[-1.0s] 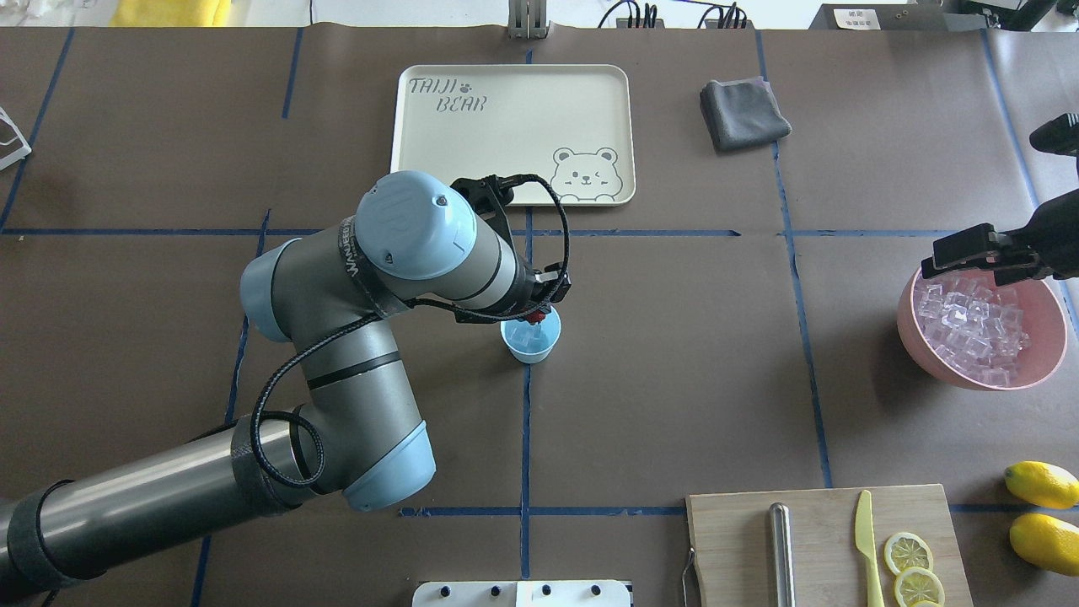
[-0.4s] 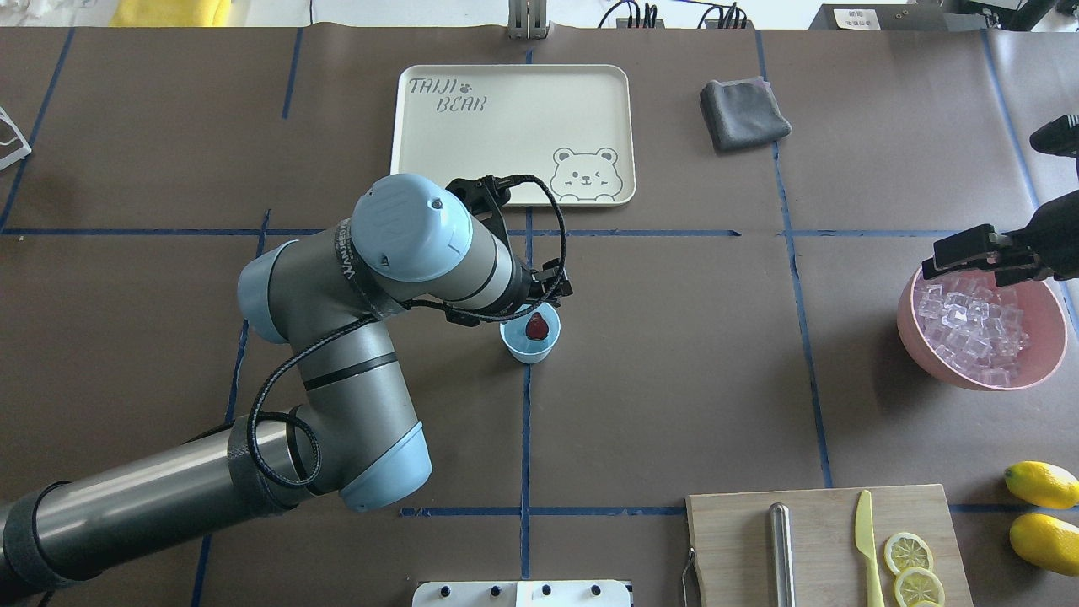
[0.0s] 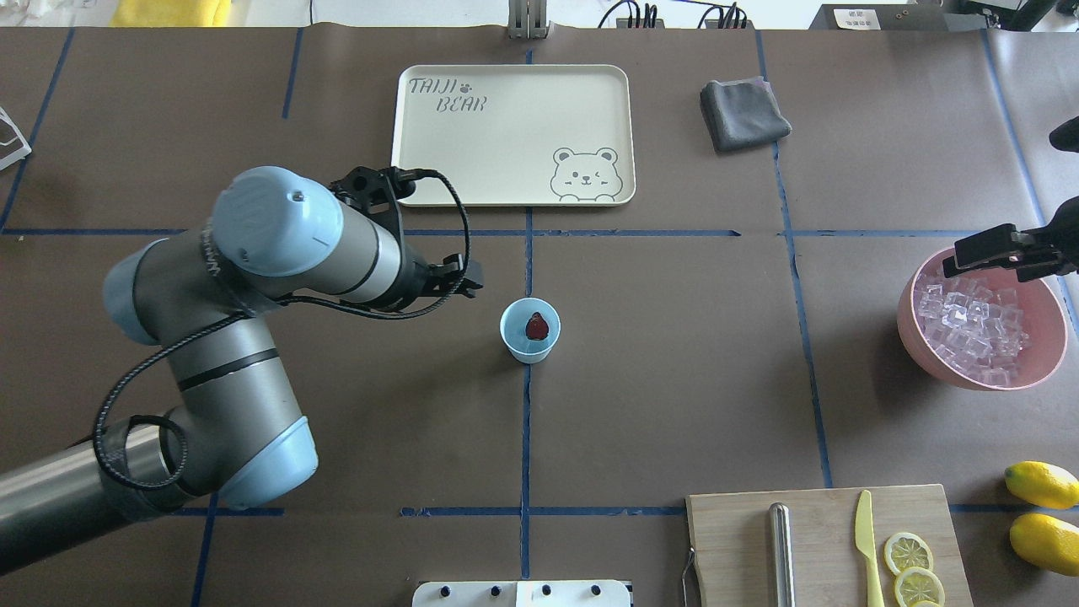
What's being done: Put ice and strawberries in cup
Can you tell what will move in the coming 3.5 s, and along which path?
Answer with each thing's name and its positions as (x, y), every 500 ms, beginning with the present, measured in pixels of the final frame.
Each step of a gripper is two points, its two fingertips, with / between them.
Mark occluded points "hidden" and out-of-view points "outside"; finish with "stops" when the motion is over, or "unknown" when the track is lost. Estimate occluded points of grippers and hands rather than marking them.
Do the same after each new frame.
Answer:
robot's left gripper: (392, 301)/(456, 290) (165, 269)/(231, 279) outside outside outside outside outside outside
robot's right gripper: (953, 268)/(1021, 271) outside outside outside outside outside outside outside

